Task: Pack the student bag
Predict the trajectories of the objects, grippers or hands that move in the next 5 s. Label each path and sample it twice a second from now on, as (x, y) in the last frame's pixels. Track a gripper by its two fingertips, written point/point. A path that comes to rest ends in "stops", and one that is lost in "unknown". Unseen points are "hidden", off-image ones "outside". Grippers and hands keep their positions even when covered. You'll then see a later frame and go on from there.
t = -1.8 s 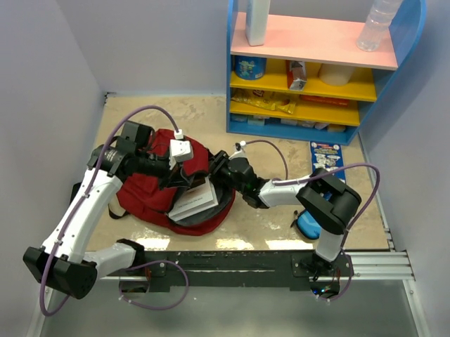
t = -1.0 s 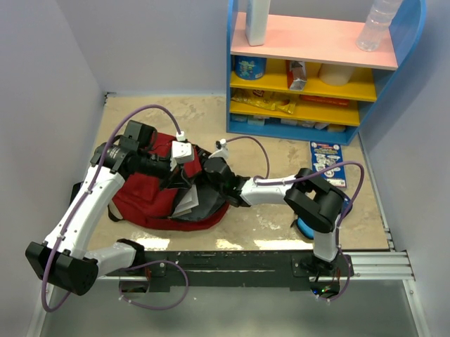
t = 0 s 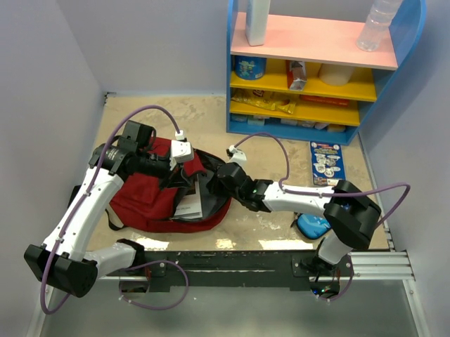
blue illustrated paperback book: (328, 164) (328, 164) (328, 164) (328, 164) (328, 164) (328, 164) (328, 164) (330, 165) (309, 163) (265, 153) (240, 158)
robot's right gripper: (207, 185)/(212, 185) (197, 186)/(197, 186) (202, 190)/(203, 190) (195, 184)/(210, 185) (298, 124)/(317, 140) (309, 152)/(329, 164) (307, 159)/(326, 166) (318, 162)/(319, 162) (299, 159)/(299, 159) (259, 145)/(260, 145) (250, 144)/(250, 144)

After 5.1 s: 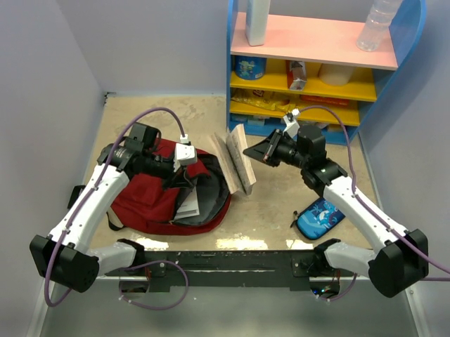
blue illustrated paperback book: (236, 161) (221, 180) (209, 194) (224, 193) (222, 198) (225, 208) (224, 210) (236, 210) (234, 195) (217, 189) (202, 189)
robot's right gripper: (245, 151)/(245, 151) (230, 165)/(230, 165) (214, 184)/(216, 186) (229, 173)/(237, 180) (226, 179)/(232, 186) (228, 197)/(234, 200) (230, 197)/(231, 197) (244, 194)/(245, 195) (245, 181)/(246, 182) (228, 175)/(229, 177) (212, 171)/(213, 173)

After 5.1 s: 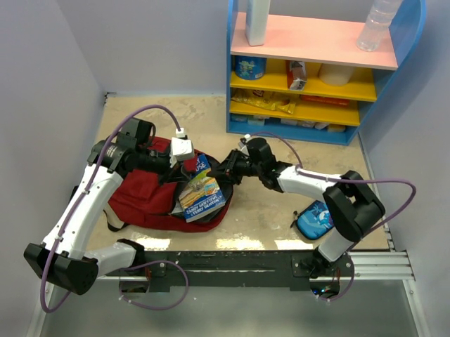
white book: (177, 195) hidden (176, 201) (176, 202) (176, 201) (176, 201) (171, 202) stops
blue illustrated paperback book: (198, 189) (189, 192) (179, 198) (178, 182) (169, 191) (169, 191) (164, 192) (160, 192) hidden hidden hidden
robot's right gripper: (208, 176)/(210, 178) (197, 179)/(199, 181) (186, 186)/(187, 188) (193, 168)/(195, 170) (183, 178)/(193, 183) (209, 181)/(209, 182) (186, 199)/(186, 199) (190, 193)/(207, 195) (295, 167)/(313, 185) (324, 186)/(340, 206) (322, 200)/(339, 216)

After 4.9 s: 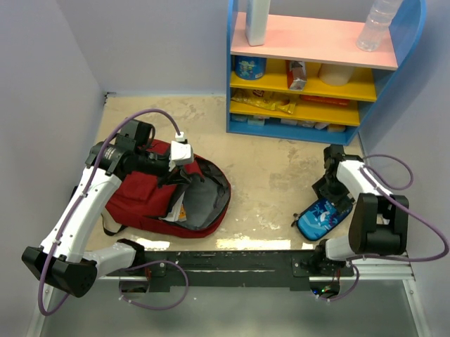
blue pencil case: (324, 215) (319, 214) (273, 193) (227, 176) (216, 183) (206, 188) (198, 192) stops
robot's left gripper: (191, 180)/(191, 180) (192, 180)/(192, 180) (191, 179)/(191, 179) (191, 178)/(191, 178) (191, 176)/(191, 176) (191, 176)/(191, 176) (190, 176)/(190, 176) (192, 174)/(192, 174) (194, 175)/(195, 180) (174, 174)/(177, 189) (161, 170)/(168, 194)
robot's right gripper: (321, 198)/(338, 215) (316, 201)/(326, 209) (277, 167)/(280, 170) (225, 164)/(228, 168) (204, 176)/(214, 182) (215, 185)/(220, 185) (199, 203)/(199, 203) (214, 188)/(215, 188) (187, 221)/(195, 213) (175, 227)/(183, 215) (173, 226)/(180, 214)

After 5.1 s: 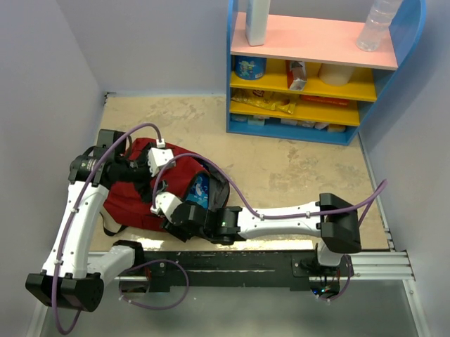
red backpack: (165, 187) (165, 187) (166, 185) (170, 184) (171, 184) (171, 185) (171, 184) (170, 183) (169, 179) (172, 175) (174, 174)
robot's left gripper: (160, 169)/(167, 194) (154, 169)/(161, 189) (149, 160)/(161, 185) (162, 186)/(166, 215) (181, 201)/(179, 220) (181, 207)/(180, 216) (181, 211)/(181, 211) (178, 215)/(178, 215) (169, 214)/(169, 214) (146, 194)/(146, 194) (151, 166)/(152, 180)
robot's right gripper: (173, 226)/(180, 214) (175, 221)/(175, 221) (189, 199)/(189, 198) (194, 201)/(194, 201) (196, 206)/(196, 206) (200, 210)/(200, 210) (211, 207)/(211, 207) (239, 178)/(239, 178) (244, 156)/(244, 156) (250, 178)/(250, 178) (229, 192)/(237, 188)

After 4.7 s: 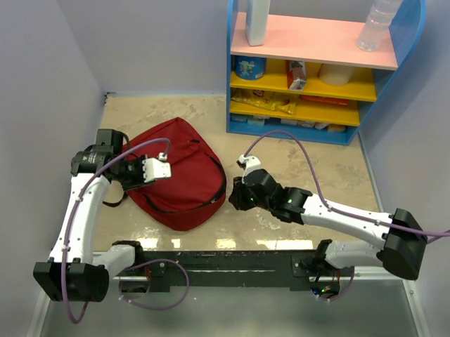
robot's left gripper: (145, 176)/(146, 183) (190, 174)/(186, 201) (199, 188)/(195, 214) (197, 190)/(195, 216) (199, 194)/(196, 218) (200, 197)/(198, 216) (200, 208)/(200, 209) (197, 214)/(197, 214) (190, 224)/(190, 224) (191, 225)/(191, 225) (206, 160)/(207, 187)
robot's right gripper: (229, 199)/(234, 197) (226, 189)/(233, 183) (219, 192)/(224, 181) (218, 197)/(223, 184) (219, 198)/(220, 192) (220, 197)/(220, 197) (224, 198)/(224, 198) (234, 170)/(234, 169) (223, 154)/(223, 154) (214, 153)/(214, 153) (240, 126)/(255, 123)

